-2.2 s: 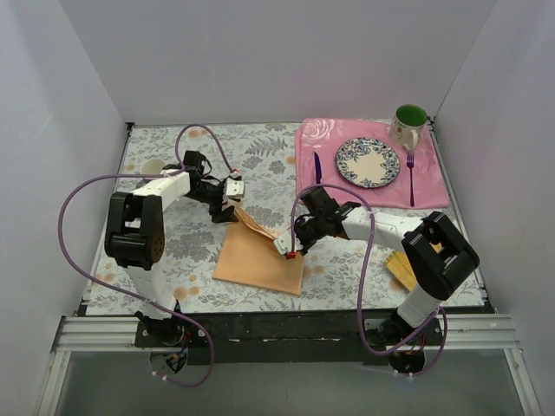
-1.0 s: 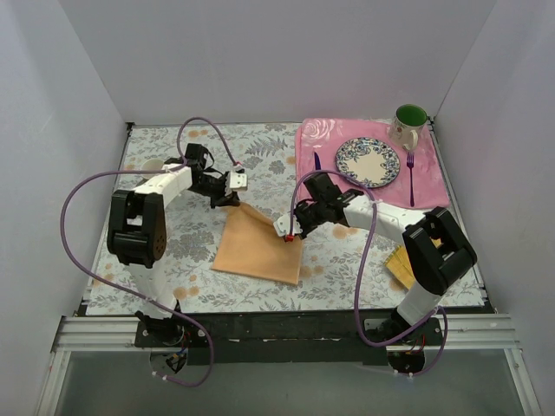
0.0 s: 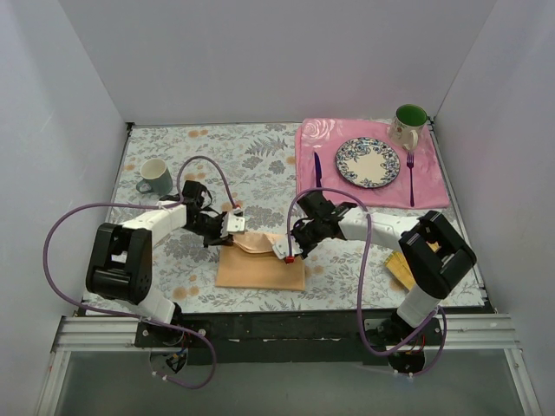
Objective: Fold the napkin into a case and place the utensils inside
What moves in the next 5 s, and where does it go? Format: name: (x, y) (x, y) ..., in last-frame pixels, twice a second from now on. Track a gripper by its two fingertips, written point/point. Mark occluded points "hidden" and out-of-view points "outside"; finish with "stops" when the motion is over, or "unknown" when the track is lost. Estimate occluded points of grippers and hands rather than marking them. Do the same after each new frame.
robot's left gripper: (233, 242)/(233, 245) (236, 229)/(236, 238) (230, 216)/(235, 225) (236, 231)/(238, 235) (236, 246)/(237, 248) (238, 258)/(239, 259) (240, 257)/(241, 258) (239, 242)/(241, 244) (234, 208)/(239, 212) (235, 225)/(238, 226) (234, 214)/(240, 217)
robot's right gripper: (287, 249)/(287, 248) (289, 253)/(289, 253) (289, 254)/(289, 254) (289, 254)/(289, 254) (290, 253)/(290, 253) (293, 258)/(284, 244) (283, 251)/(281, 244) (284, 249)/(283, 243) stops

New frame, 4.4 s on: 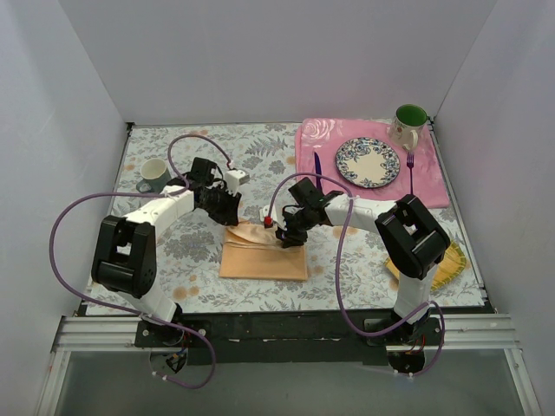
orange napkin: (263, 253) (263, 253) (263, 253) (263, 253) (264, 253) (265, 249) (264, 242) (262, 235) stops
robot's left gripper: (236, 222)/(238, 224) (235, 217)/(240, 220) (234, 222)/(237, 224) (234, 228)/(236, 229) (231, 236)/(236, 238) (233, 233)/(235, 234) (233, 215)/(235, 216) (234, 216)/(235, 216) (231, 218)/(237, 219) (227, 218)/(233, 219) (224, 214)/(230, 215)
robot's right gripper: (283, 247)/(282, 240) (283, 247)/(282, 240) (283, 247)/(282, 240) (283, 247)/(282, 240) (283, 247)/(282, 239) (278, 240)/(278, 232) (284, 226)/(286, 214) (259, 224)/(262, 221) (259, 234)/(263, 233) stops

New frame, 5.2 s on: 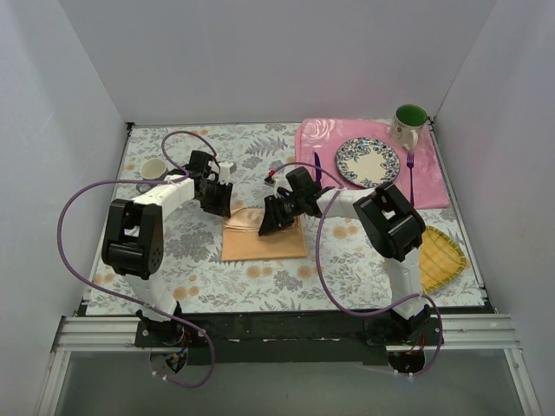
robot's left gripper: (226, 215)/(230, 216) (227, 217)/(228, 218) (228, 221)/(230, 222) (227, 228)/(228, 228) (228, 230)/(230, 230) (229, 228)/(232, 229) (230, 228)/(233, 229) (223, 225)/(239, 228) (226, 201)/(241, 192) (235, 214)/(244, 197) (241, 218)/(252, 201)
robot's right gripper: (259, 234)/(263, 233) (249, 245)/(254, 244) (247, 248)/(253, 247) (247, 248)/(253, 247) (246, 225)/(252, 226) (241, 211)/(245, 213) (237, 208)/(240, 210) (237, 213)/(240, 215) stops

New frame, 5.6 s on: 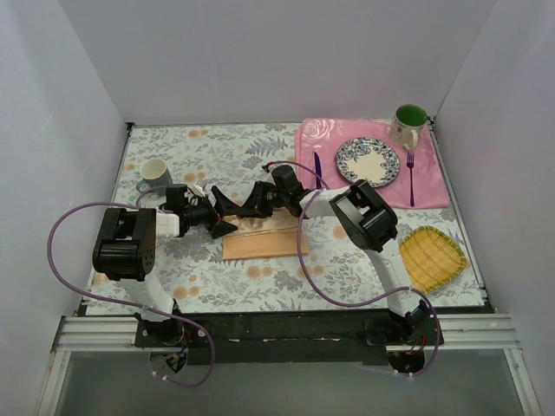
robot's left gripper: (236, 228)/(245, 211) (236, 228)/(245, 211) (235, 229)/(245, 213) (234, 229)/(244, 213) (235, 229)/(244, 213) (239, 210)/(248, 196) (243, 221)/(252, 204) (237, 223)/(244, 206) (234, 222)/(241, 206) (247, 215)/(255, 200) (242, 231)/(248, 214)
robot's right gripper: (238, 213)/(241, 215) (260, 207)/(263, 209) (268, 213)/(276, 219) (264, 200)/(270, 211) (271, 205)/(276, 217) (270, 206)/(276, 218) (270, 206)/(276, 218) (270, 207)/(276, 218) (268, 208)/(274, 218) (261, 207)/(267, 217) (267, 209)/(273, 219)

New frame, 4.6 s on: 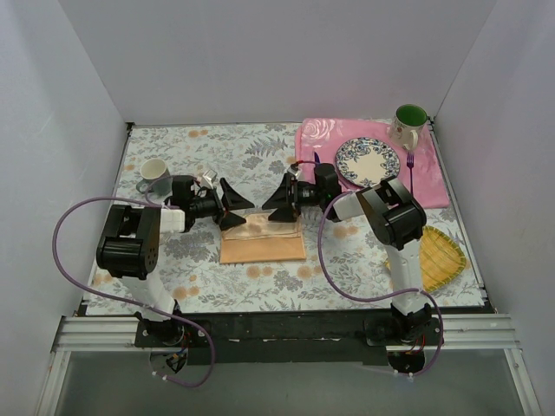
orange napkin: (262, 238) (262, 238) (262, 237) (262, 237) (262, 237) (262, 240) (264, 248) (267, 252) stops
robot's left gripper: (246, 220)/(254, 205) (241, 231)/(248, 215) (236, 203)/(245, 197) (239, 239)/(243, 247) (243, 260)/(244, 267) (245, 258)/(245, 260) (249, 267)/(249, 269) (246, 271)/(246, 280) (245, 271)/(244, 282) (251, 271)/(251, 274) (247, 276)/(247, 279)
robot's right gripper: (263, 206)/(268, 217) (267, 210)/(273, 219) (266, 205)/(269, 208) (267, 220)/(267, 220) (269, 233)/(269, 233) (271, 237)/(271, 237) (274, 245)/(274, 245) (273, 243)/(273, 242) (271, 253)/(271, 253) (273, 256)/(273, 256) (282, 253)/(285, 248)

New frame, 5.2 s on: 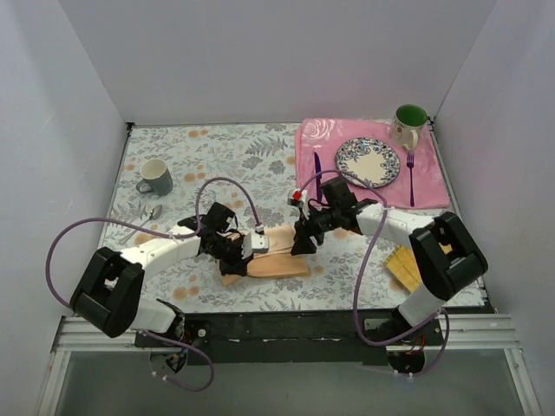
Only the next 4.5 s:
orange napkin: (264, 255) (261, 252) (259, 249) (258, 249) (254, 252) (251, 250) (253, 247) stops
robot's left gripper: (246, 272)/(246, 274) (246, 264)/(246, 266) (243, 262)/(243, 263) (243, 258)/(243, 261) (227, 231)/(229, 233) (221, 245)/(222, 246) (219, 246)/(221, 248) (222, 236)/(227, 245) (223, 247)/(228, 271) (231, 254)/(233, 273)
robot's right gripper: (290, 253)/(293, 240) (284, 269)/(279, 243) (278, 274)/(275, 260) (277, 266)/(277, 266) (275, 268)/(275, 268) (270, 258)/(270, 258) (272, 255)/(272, 255) stops

